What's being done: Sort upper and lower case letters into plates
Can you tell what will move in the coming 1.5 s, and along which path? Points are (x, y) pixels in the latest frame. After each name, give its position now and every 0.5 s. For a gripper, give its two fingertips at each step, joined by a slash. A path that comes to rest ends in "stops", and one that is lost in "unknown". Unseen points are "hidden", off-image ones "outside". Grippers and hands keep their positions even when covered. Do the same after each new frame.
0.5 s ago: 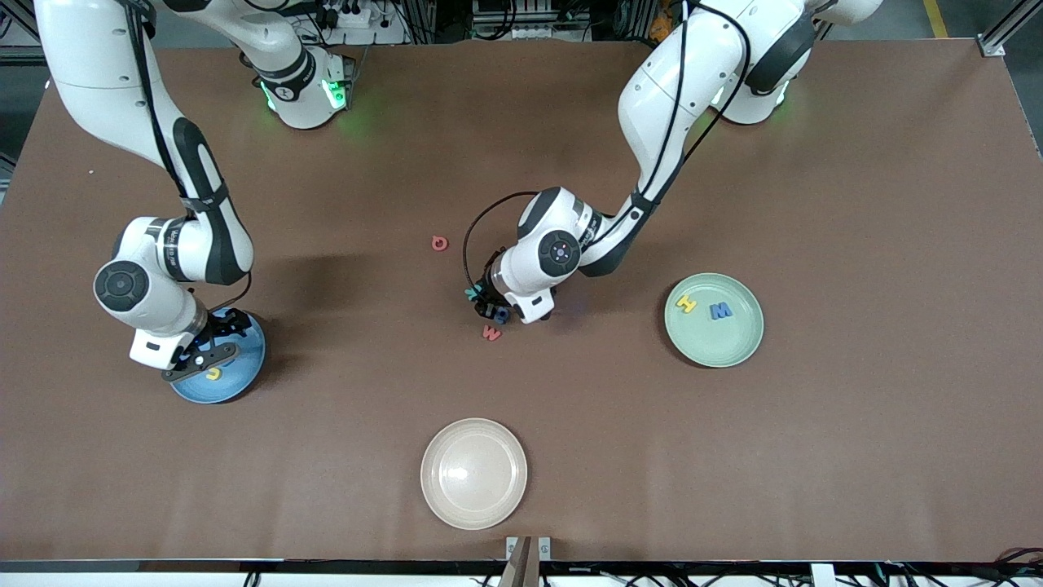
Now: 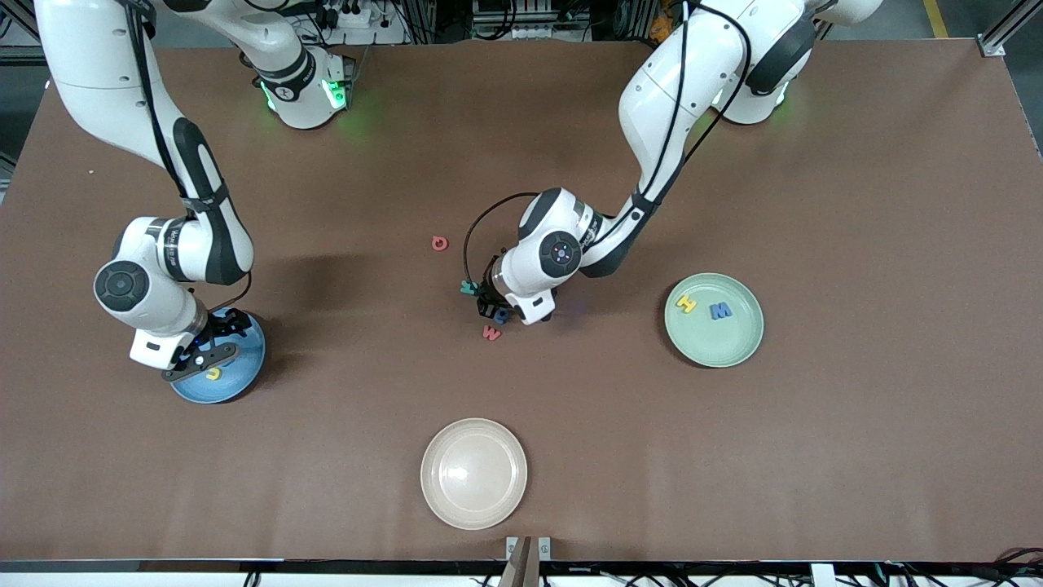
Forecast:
robot's left gripper: (477, 295)/(477, 294) (481, 298)/(481, 298) (491, 307)/(494, 297) (525, 321)/(550, 286)

